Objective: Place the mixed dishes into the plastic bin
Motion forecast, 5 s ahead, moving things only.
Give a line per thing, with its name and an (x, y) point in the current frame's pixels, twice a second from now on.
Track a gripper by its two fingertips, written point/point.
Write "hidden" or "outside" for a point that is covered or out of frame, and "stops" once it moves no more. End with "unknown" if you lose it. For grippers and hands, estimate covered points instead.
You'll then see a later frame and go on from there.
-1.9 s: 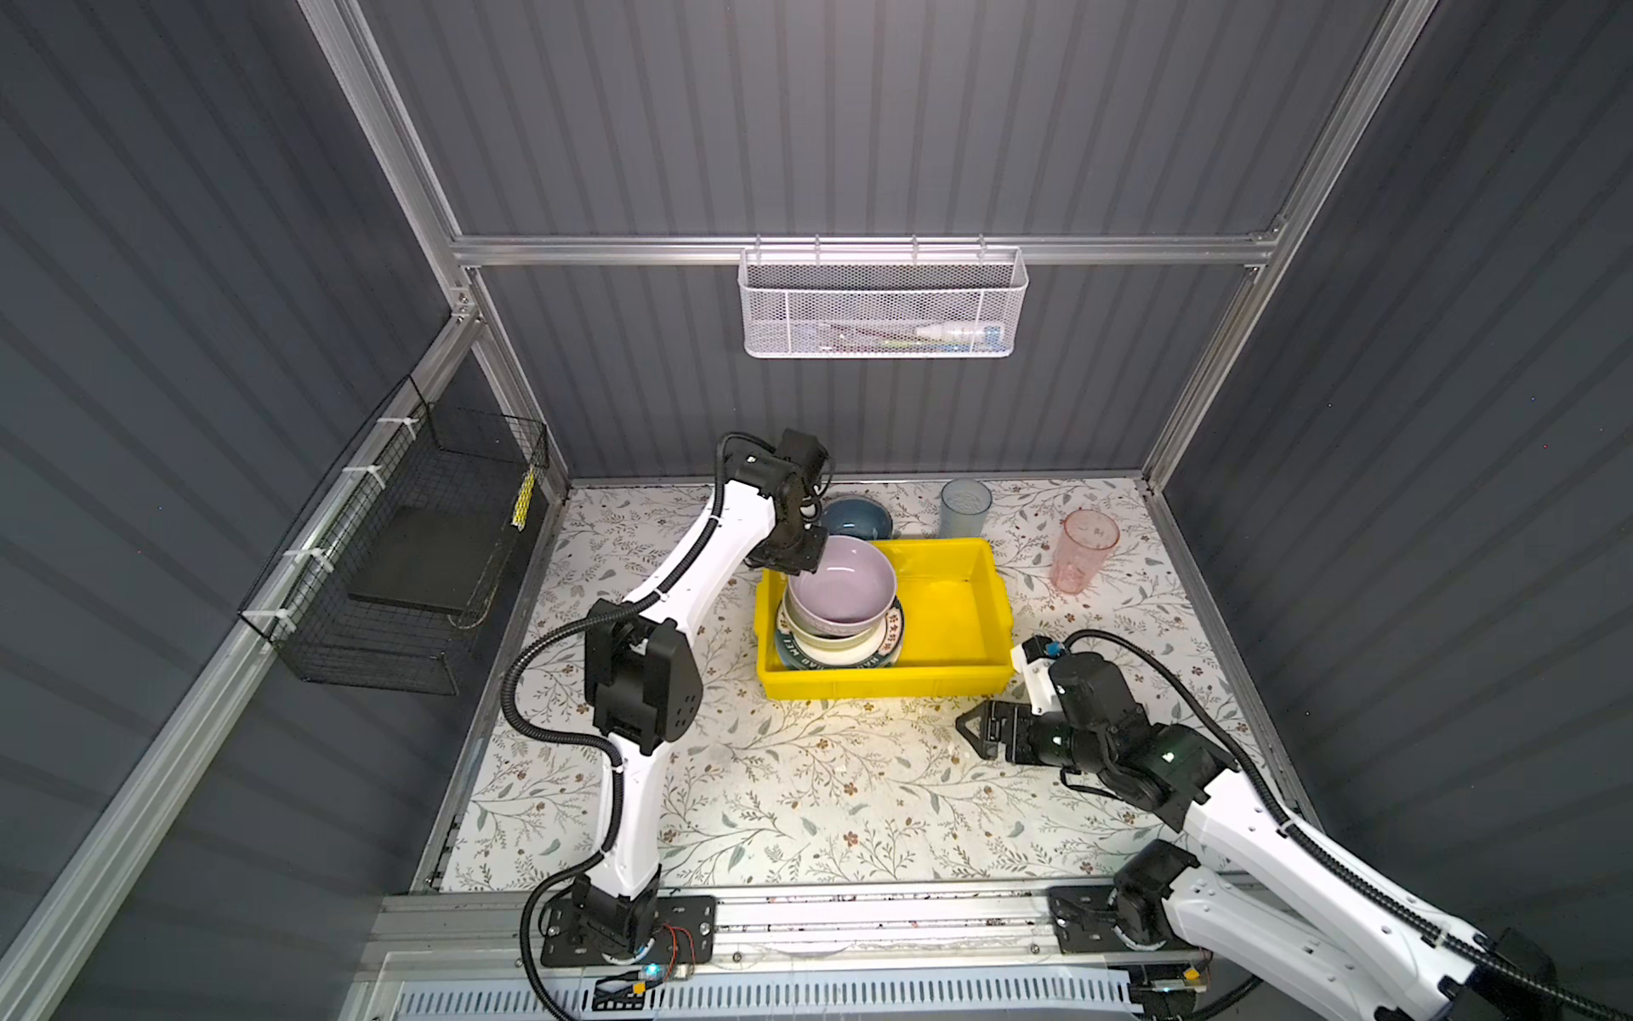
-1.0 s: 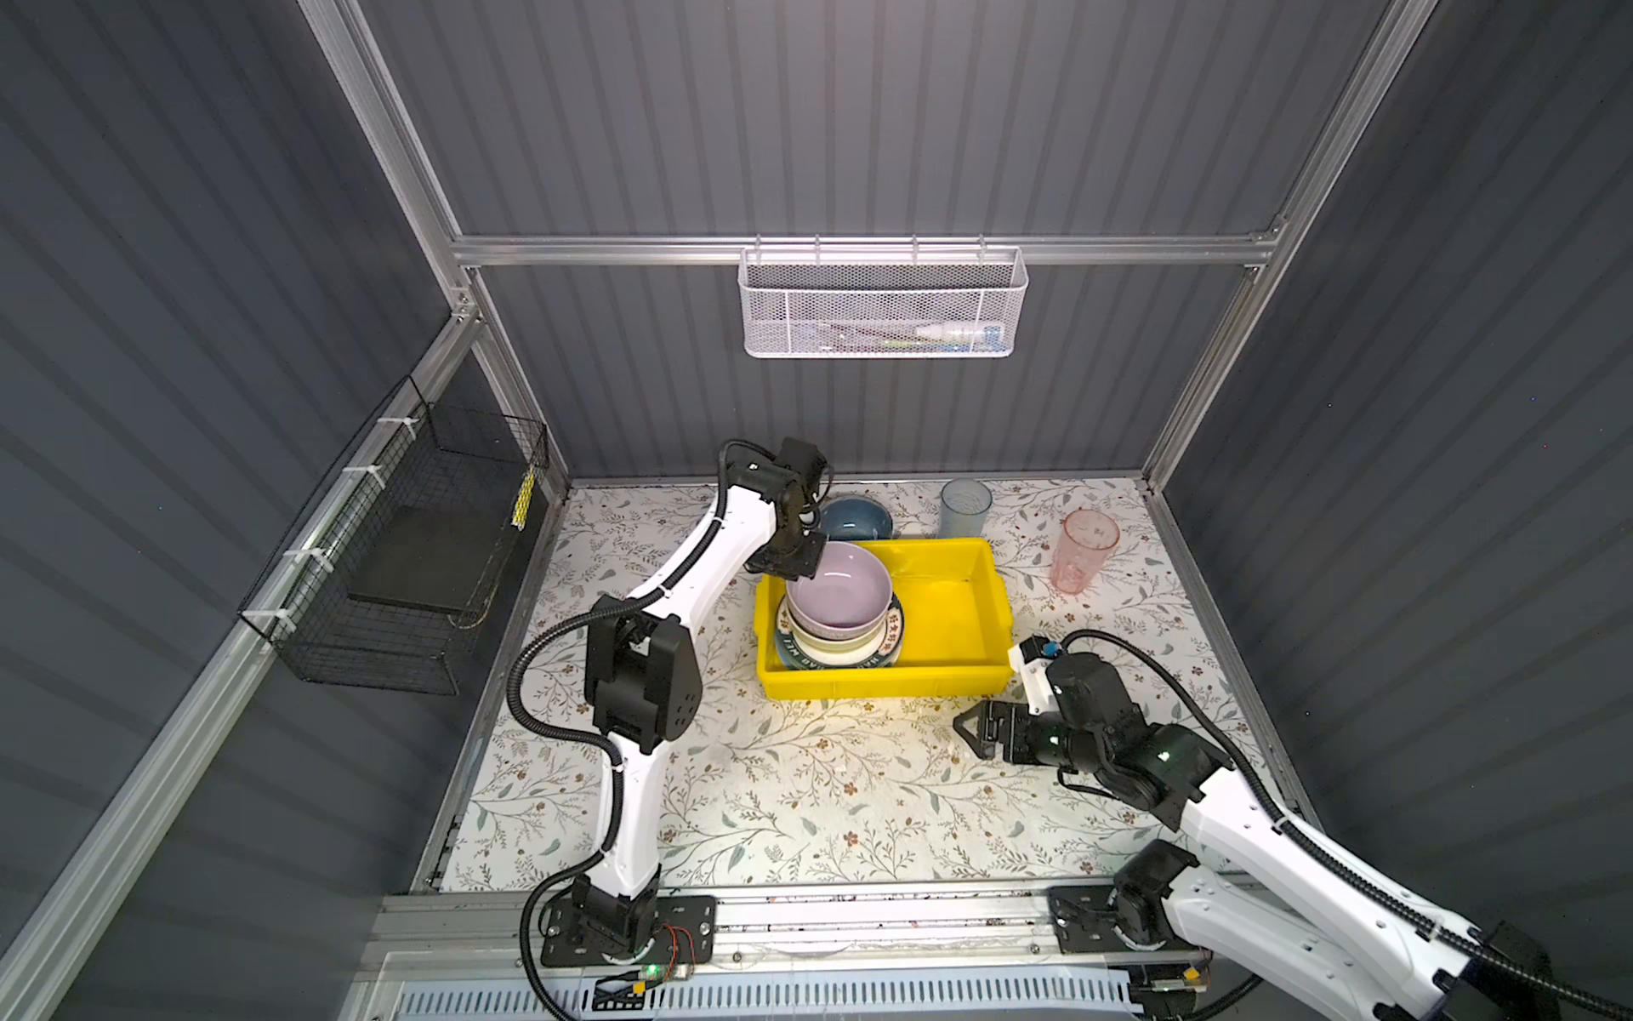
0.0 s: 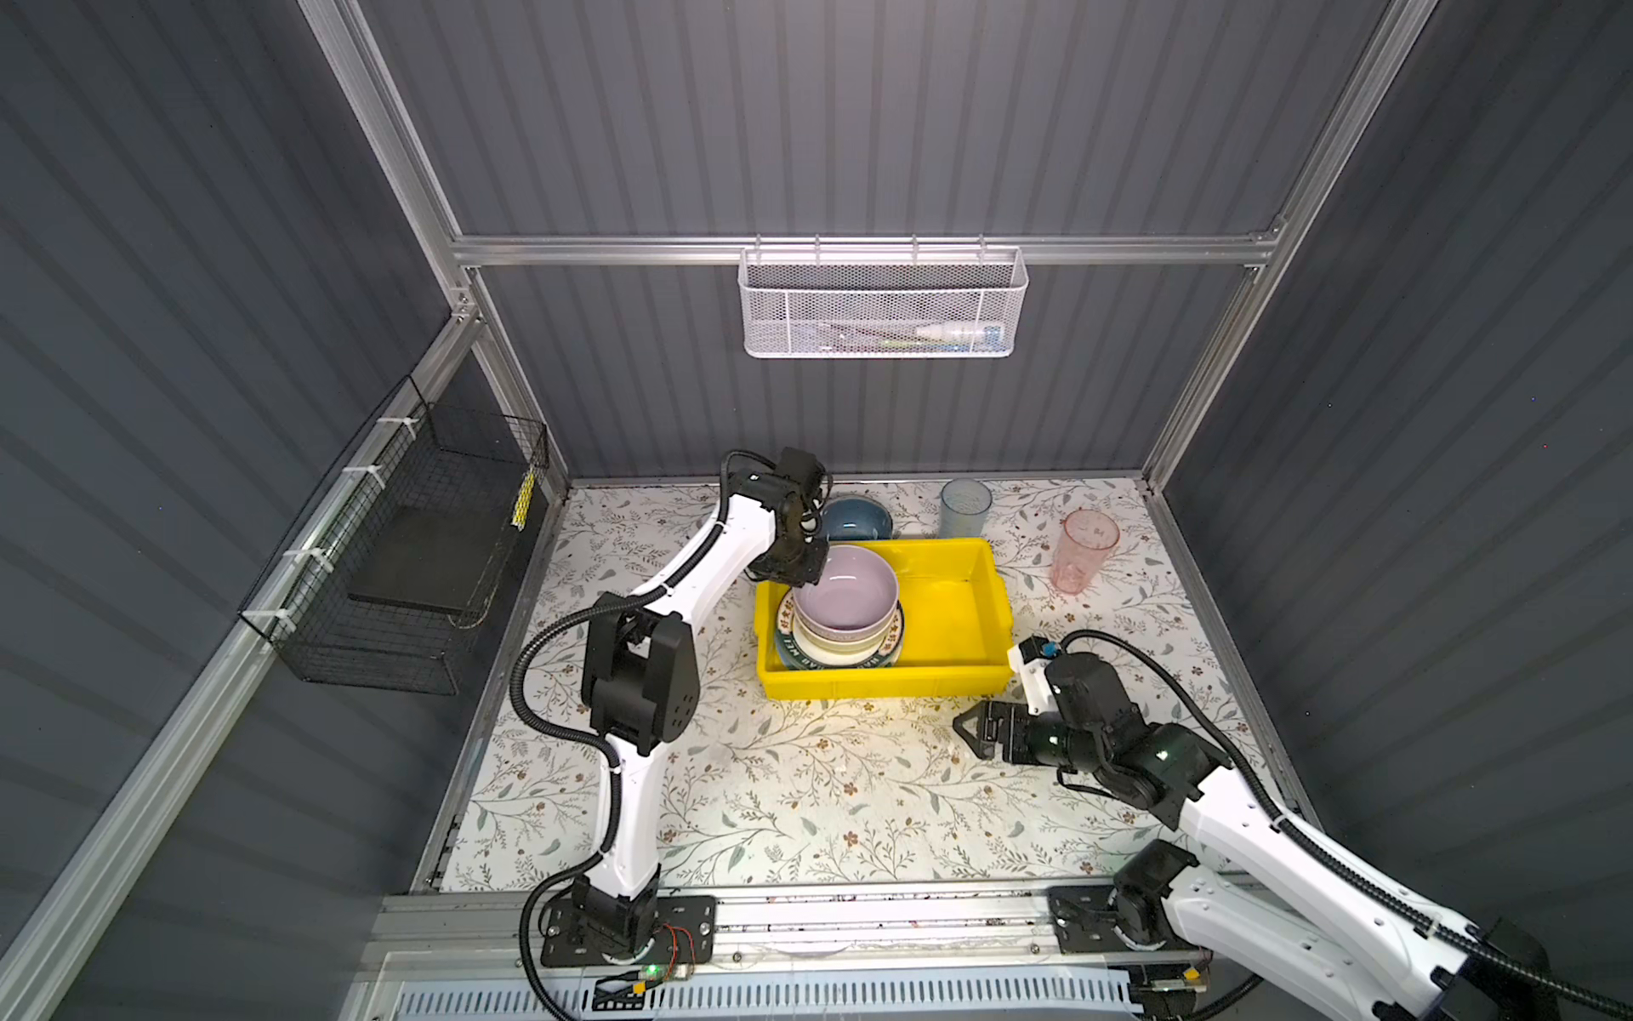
lavender bowl: (845, 592) (845, 592) (845, 592) (845, 592) (845, 592) (844, 596) (841, 617) (835, 649) stops
yellow plastic bin: (885, 620) (885, 620) (885, 620) (885, 620) (885, 620) (885, 624) (882, 647) (878, 676) stops
patterned plates stacked with cream bowl: (840, 623) (840, 623) (840, 623) (840, 623) (840, 623) (839, 627) (836, 650) (830, 685) stops
left gripper: (801, 585)/(816, 579) (791, 589)/(805, 579) (760, 597)/(763, 556) (763, 638)/(763, 600) (771, 653)/(771, 620) (769, 660)/(772, 640) (761, 684)/(767, 664) (754, 725)/(759, 706) (753, 731)/(757, 709) (753, 623)/(750, 582) (795, 556)/(792, 520)
right gripper: (977, 758)/(954, 722) (981, 757)/(957, 721) (987, 745)/(967, 707) (998, 689)/(990, 656) (995, 666)/(995, 630) (999, 675)/(998, 652) (1005, 706)/(1002, 686) (1016, 741)/(1009, 721) (1023, 759)/(1010, 736) (1021, 740)/(1000, 704) (1023, 743)/(1000, 703)

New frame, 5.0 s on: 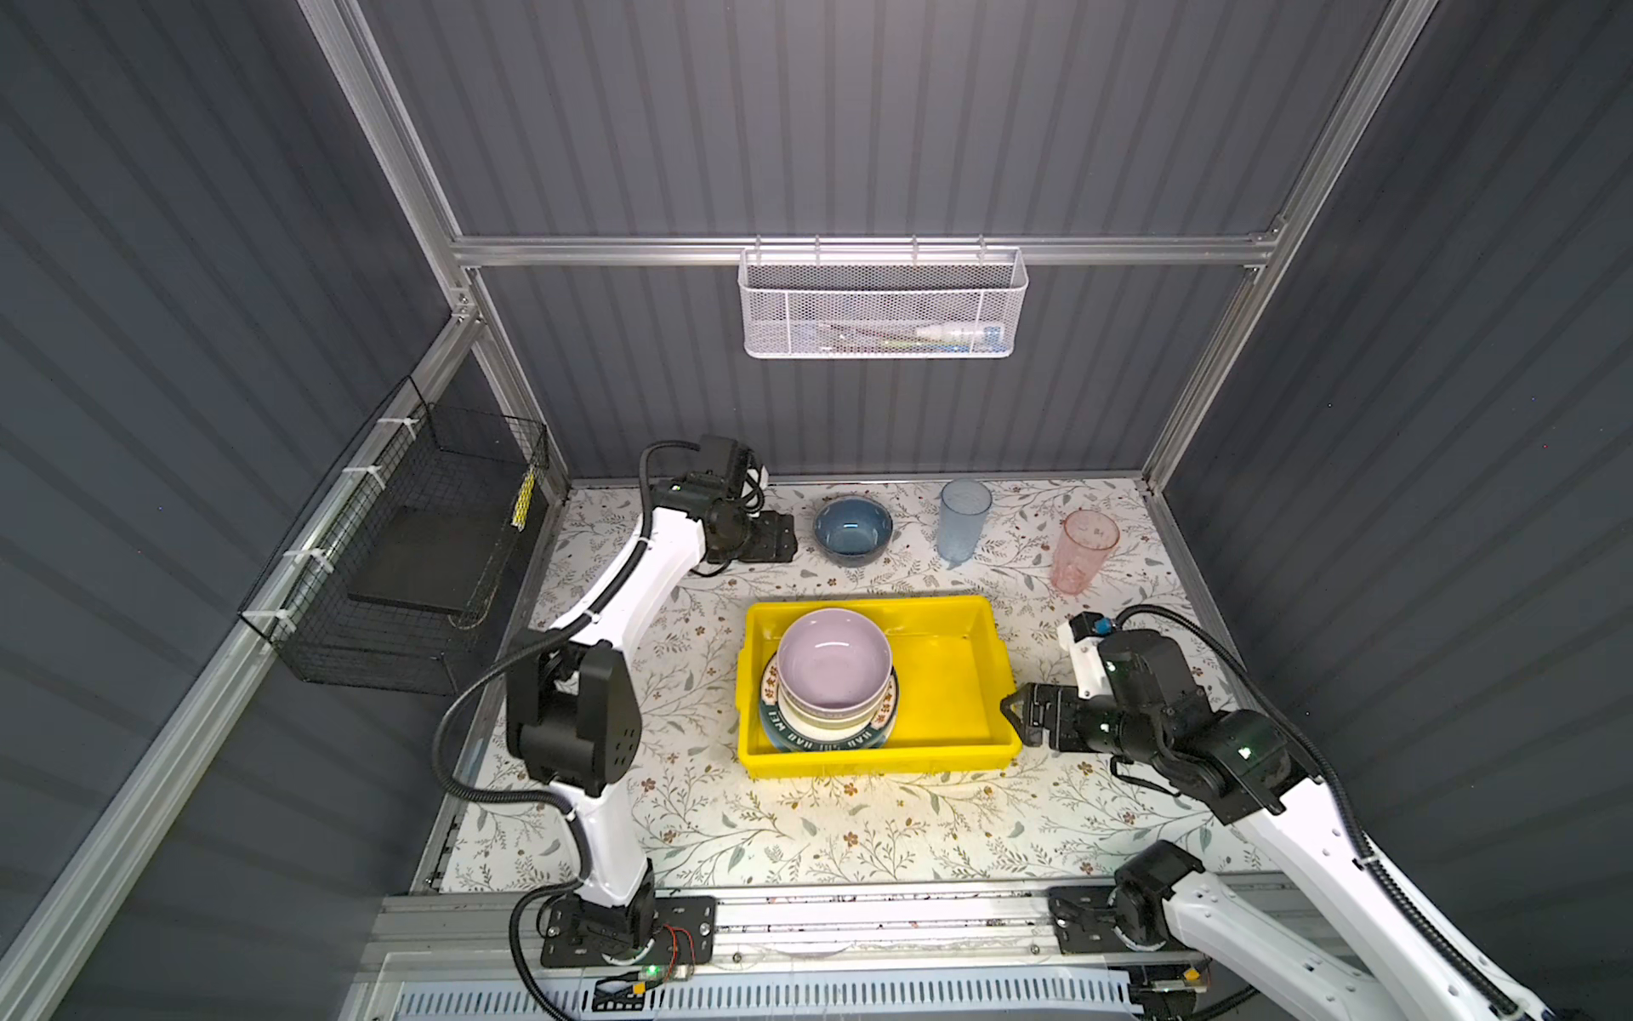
dark blue bowl: (852, 528) (852, 528) (852, 528) (855, 531) (855, 540) (847, 547) (828, 536) (818, 527) (808, 524) (807, 568) (815, 618)
left gripper: (793, 556)/(791, 521) (814, 543)/(811, 514) (828, 534)/(821, 513) (829, 541)/(824, 525) (822, 544)/(819, 528) (814, 550)/(815, 534) (793, 538)/(797, 525) (779, 530)/(784, 516) (765, 525)/(772, 510) (761, 560)/(769, 547) (769, 606)/(777, 593)

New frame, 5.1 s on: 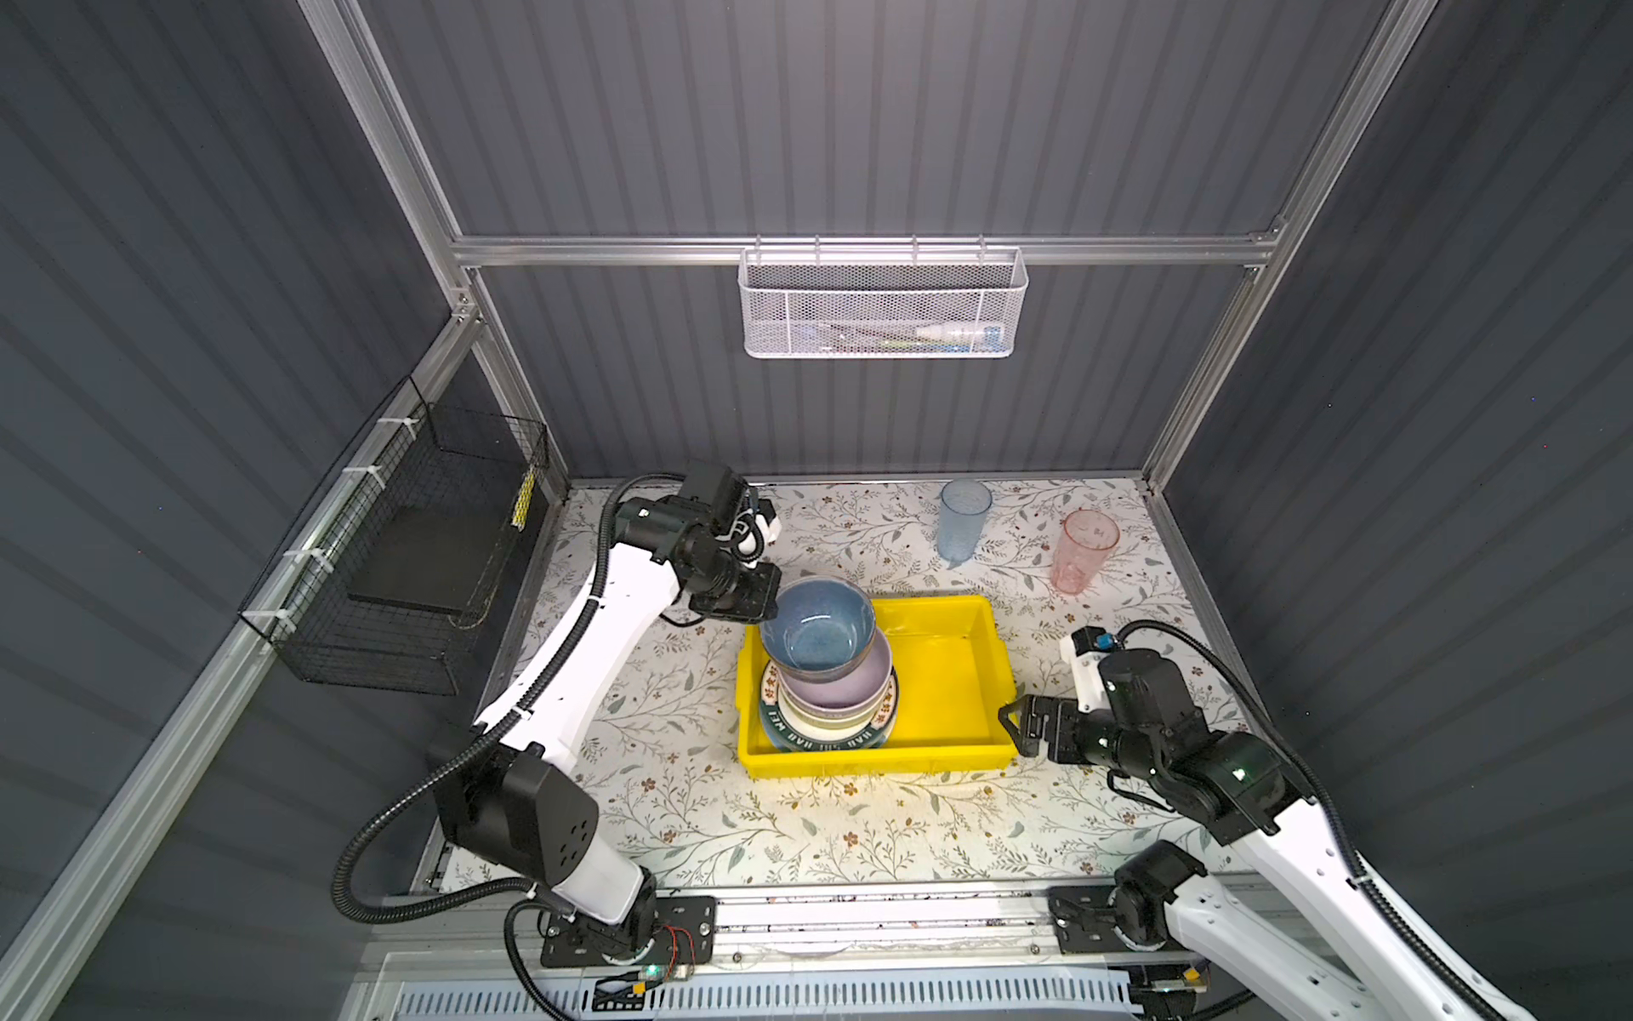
dark blue bowl: (816, 628) (825, 649) (828, 651) stops
left gripper: (771, 615)/(778, 602) (779, 640)/(787, 627) (781, 643)/(789, 630) (782, 643)/(792, 630) (785, 644)/(795, 631) (788, 646)/(798, 632) (786, 646)/(797, 627) (778, 644)/(784, 607) (744, 647)/(746, 601) (726, 648)/(726, 602) (721, 648)/(721, 602)
right gripper: (1021, 753)/(998, 710) (1017, 750)/(994, 706) (1015, 748)/(992, 704) (1013, 748)/(990, 704) (1013, 749)/(990, 705) (1013, 750)/(990, 707) (1013, 750)/(990, 707) (1012, 737)/(991, 694) (1025, 674)/(1013, 636) (1067, 589)/(1068, 556) (1107, 547)/(1111, 518)

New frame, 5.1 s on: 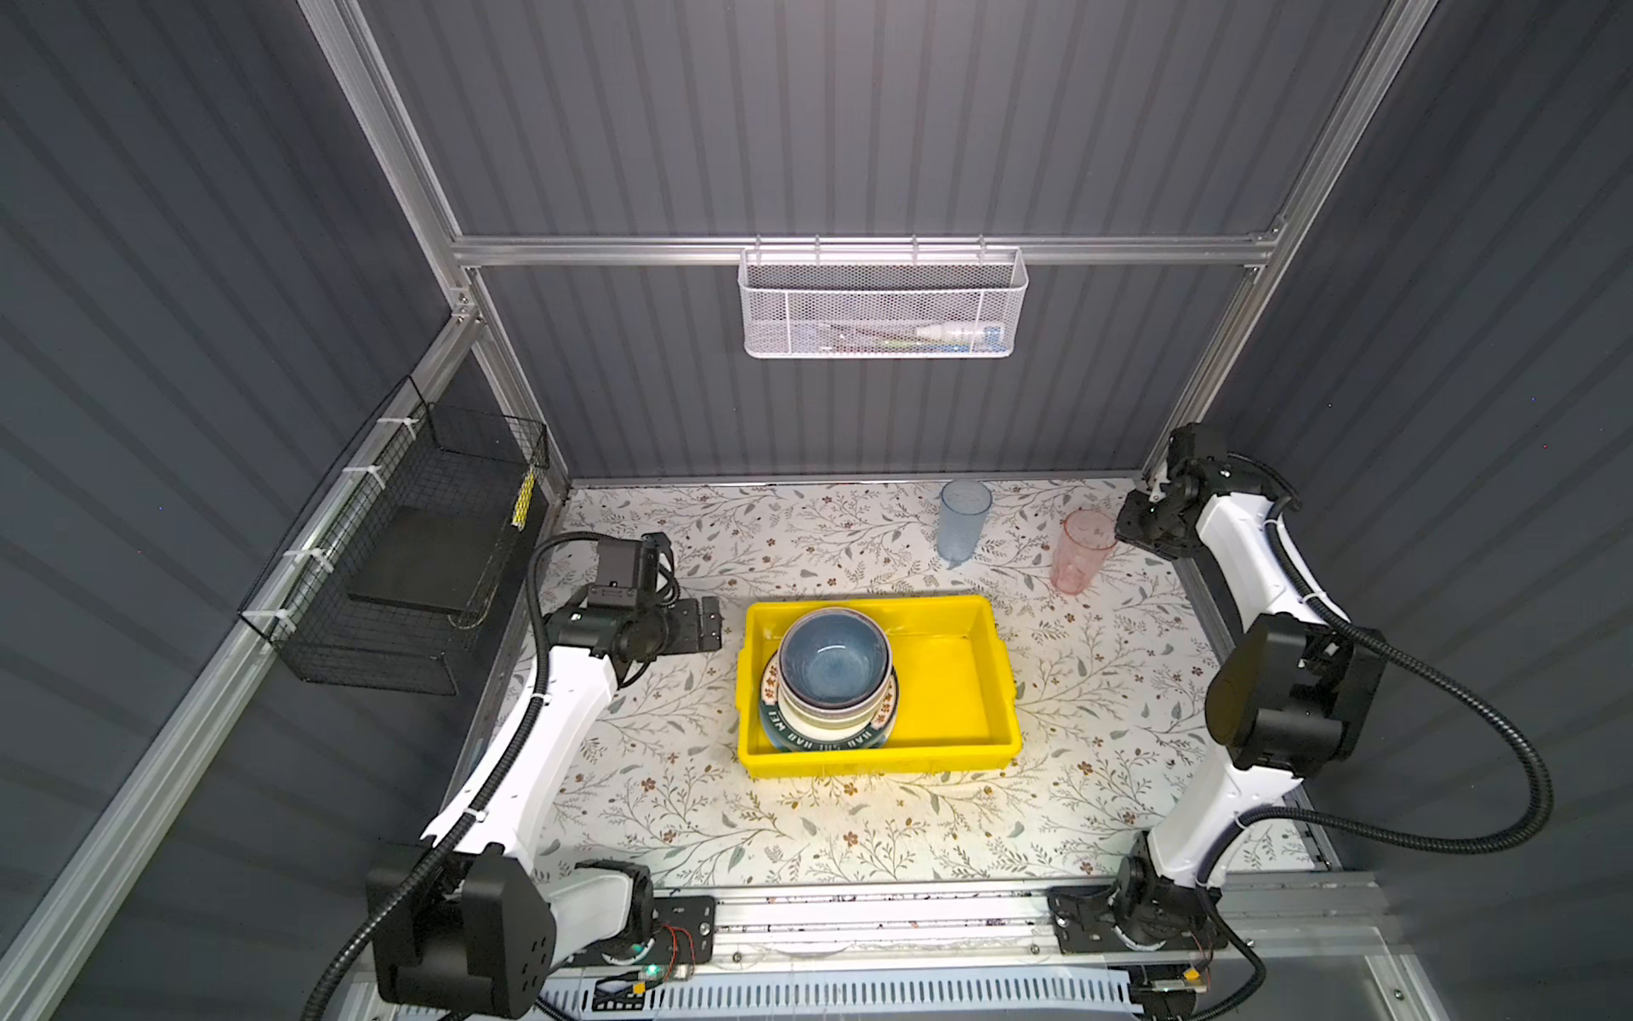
translucent pink cup: (1082, 549) (1082, 551) (1079, 552) (1083, 542) (1076, 534) (1034, 572) (991, 610) (988, 657) (989, 691) (984, 700) (982, 704)
right gripper: (1118, 536)/(1123, 508) (1102, 541)/(1110, 516) (1098, 547)/(1103, 531) (1109, 550)/(1115, 534) (1110, 549)/(1114, 533) (1069, 585)/(1067, 569) (1029, 621)/(1020, 605) (1021, 660)/(1011, 646) (1014, 690)/(1004, 678) (1003, 702)/(993, 691) (1002, 705)/(988, 692)

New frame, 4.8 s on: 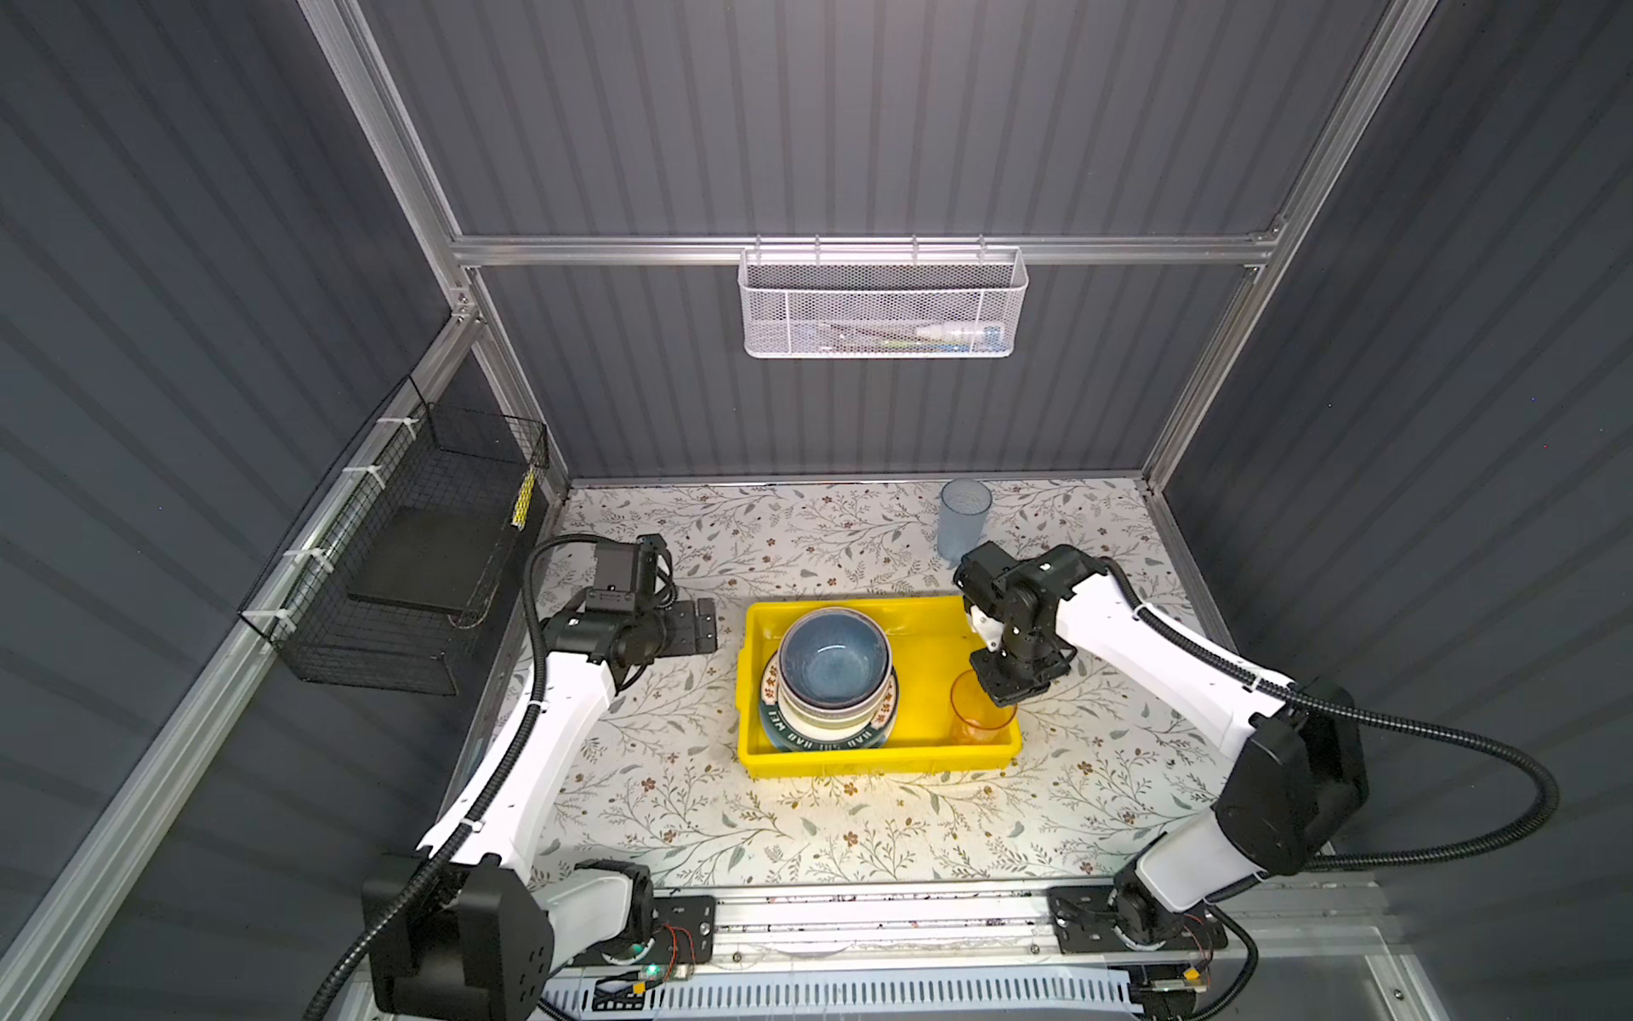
translucent blue cup: (962, 521) (962, 521) (962, 521) (962, 521) (962, 521) (962, 523) (962, 526) (965, 527) (972, 519) (976, 525) (969, 579)
right gripper: (1000, 707)/(990, 694) (1006, 702)/(986, 689) (1011, 654)/(991, 628) (1017, 575)/(1004, 546) (1006, 519)/(993, 500) (1000, 509)/(988, 494) (995, 521)/(986, 507) (994, 530)/(988, 517) (1002, 531)/(997, 518) (1013, 538)/(1005, 525) (1005, 585)/(995, 572)

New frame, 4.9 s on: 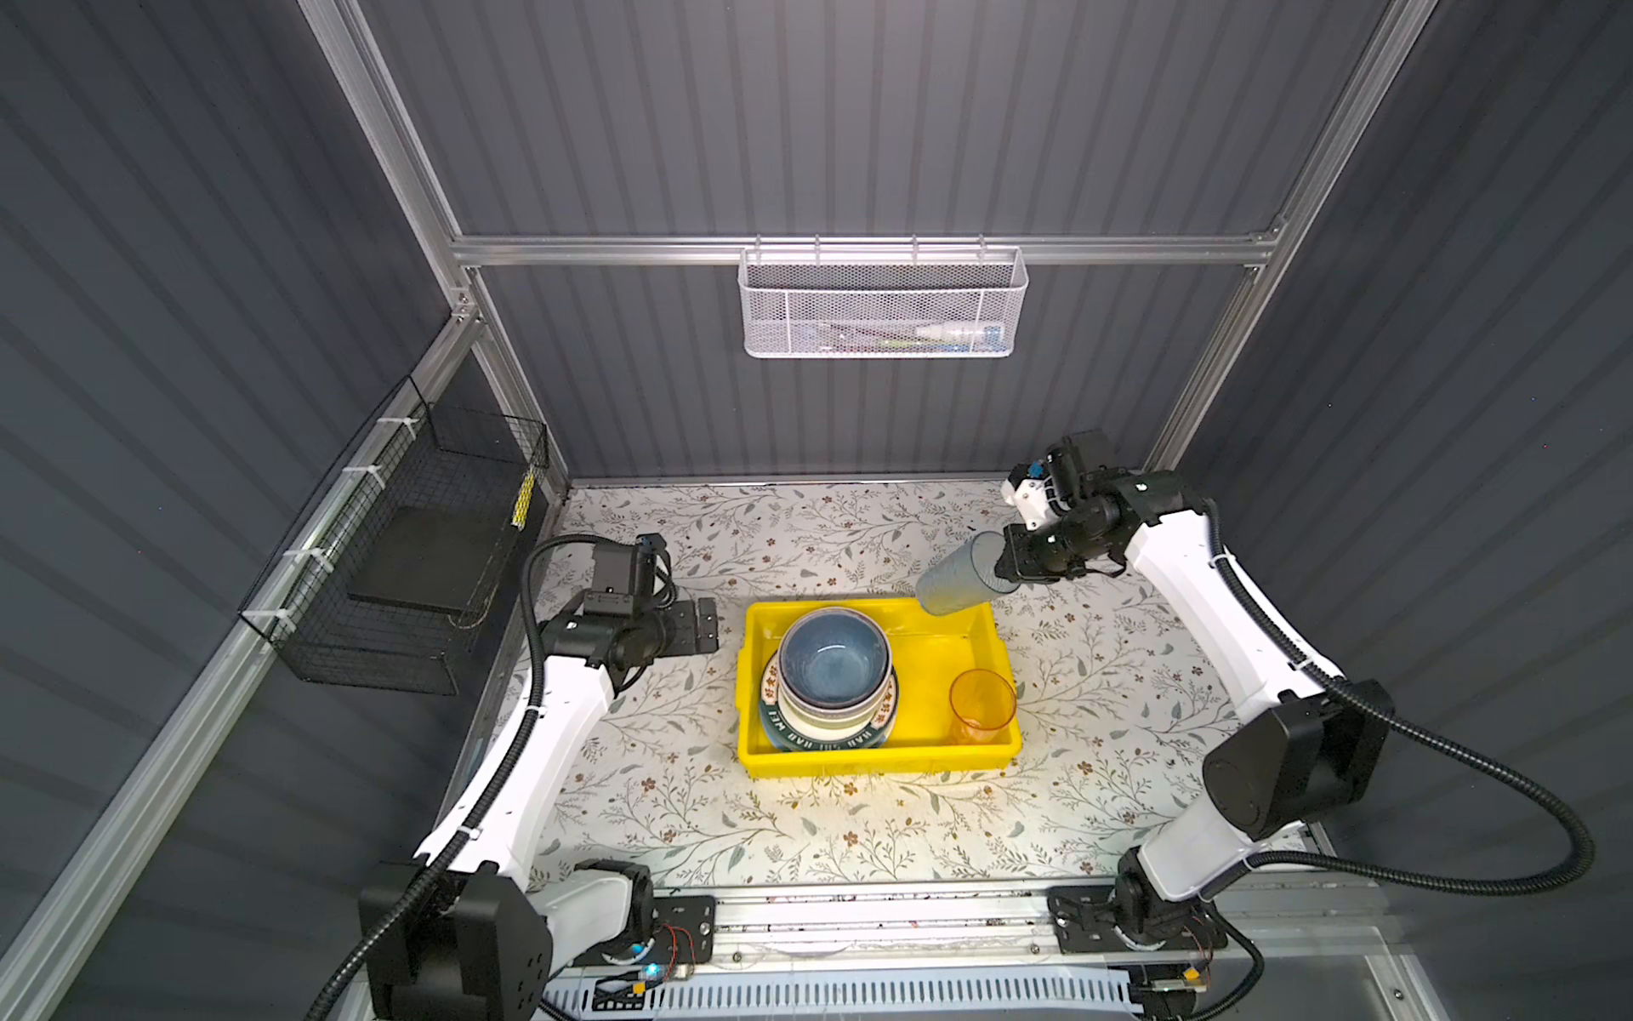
translucent blue cup: (967, 572) (974, 600) (965, 614) (962, 620) stops
right gripper: (1005, 579)/(995, 567) (1005, 599)/(995, 588) (991, 607)/(981, 597) (985, 612)/(975, 602) (981, 611)/(970, 602) (984, 609)/(966, 601) (987, 601)/(967, 583) (996, 585)/(986, 549) (1016, 594)/(1011, 552) (1040, 626)/(1031, 592) (1065, 658)/(1051, 633)

